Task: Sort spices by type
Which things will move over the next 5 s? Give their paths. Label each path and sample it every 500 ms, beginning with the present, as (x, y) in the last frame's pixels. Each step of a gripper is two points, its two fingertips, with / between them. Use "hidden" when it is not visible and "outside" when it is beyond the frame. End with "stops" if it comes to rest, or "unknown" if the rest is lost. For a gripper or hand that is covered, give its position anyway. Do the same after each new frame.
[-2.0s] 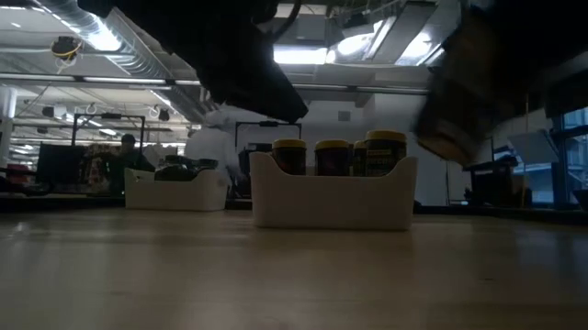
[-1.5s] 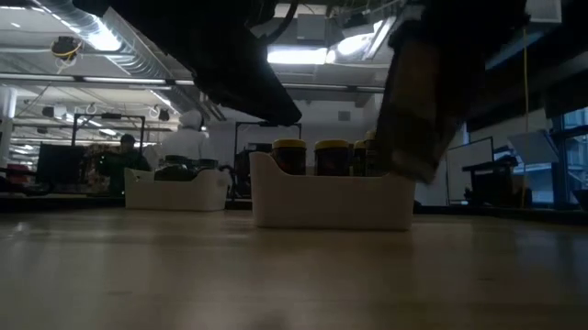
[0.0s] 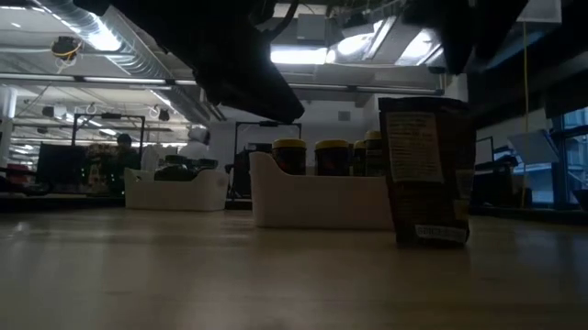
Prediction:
dark brown spice pouch: (428, 171) (428, 171) (428, 171) (428, 171) (428, 171) (427, 171) (415, 127) (365, 51) (226, 4) hidden hidden
robot's left gripper: (294, 120)/(302, 115) (315, 108)/(330, 83) (341, 85)/(359, 50) (389, 102)/(415, 73) (411, 156)/(438, 133) (430, 157)/(443, 149) (424, 157)/(424, 157) (376, 27)/(376, 27) outside outside outside
robot's right gripper: (493, 64)/(464, 78) (571, 71)/(540, 76) (564, 148)/(541, 148) (521, 152)/(506, 150) (514, 148)/(500, 145) (513, 148)/(499, 145) (507, 144)/(495, 141) (501, 140)/(491, 136) (501, 140)/(490, 136) (502, 140)/(490, 136) (490, 126)/(479, 119)

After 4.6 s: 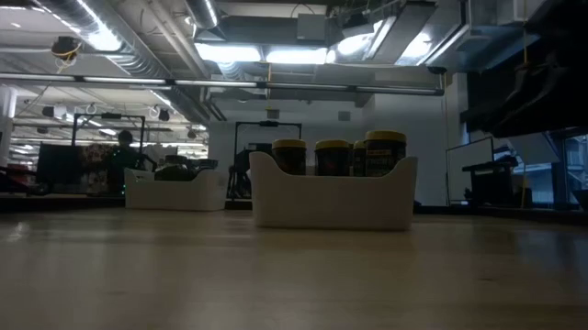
robot's left gripper: outside outside outside outside outside outside outside (239, 18)/outside (281, 25)/(281, 25) (280, 49)/(280, 49) (251, 40)/(251, 39)
robot's right gripper: (499, 138)/(488, 133) (490, 126)/(480, 119) (494, 129)/(482, 123) (495, 130)/(483, 124) (495, 130)/(483, 124) (495, 131)/(483, 124) (501, 135)/(487, 129) (506, 130)/(489, 126) (495, 79)/(490, 79) (497, 58)/(496, 58) (493, 10)/(492, 11)

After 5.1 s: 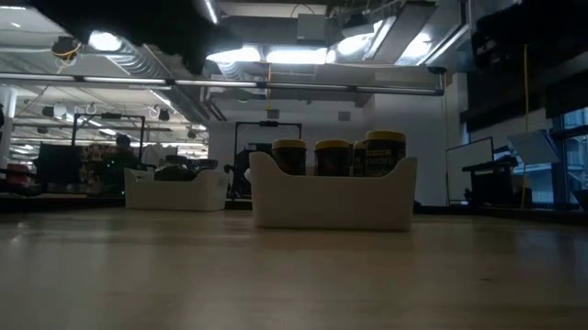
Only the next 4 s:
robot's left gripper: (243, 43)/(243, 43) (205, 67)/(205, 66) (187, 82)/(187, 81) (173, 83)/(173, 83) (157, 86)/(157, 86) (159, 88)/(158, 88) stops
robot's right gripper: (485, 21)/(485, 22) (470, 75)/(469, 75) (475, 87)/(474, 87) (468, 93)/(467, 94) stops

